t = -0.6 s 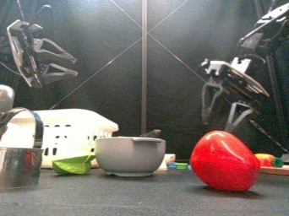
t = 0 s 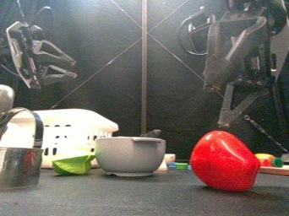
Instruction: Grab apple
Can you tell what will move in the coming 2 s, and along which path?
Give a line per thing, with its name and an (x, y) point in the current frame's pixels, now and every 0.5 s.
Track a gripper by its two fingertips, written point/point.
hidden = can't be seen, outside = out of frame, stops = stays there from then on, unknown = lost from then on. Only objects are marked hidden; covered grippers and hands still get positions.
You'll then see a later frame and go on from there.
right gripper: (209, 91)/(223, 126) (192, 97)/(218, 115) (221, 138)/(237, 142) (222, 170)/(235, 164) (218, 173)/(229, 168)

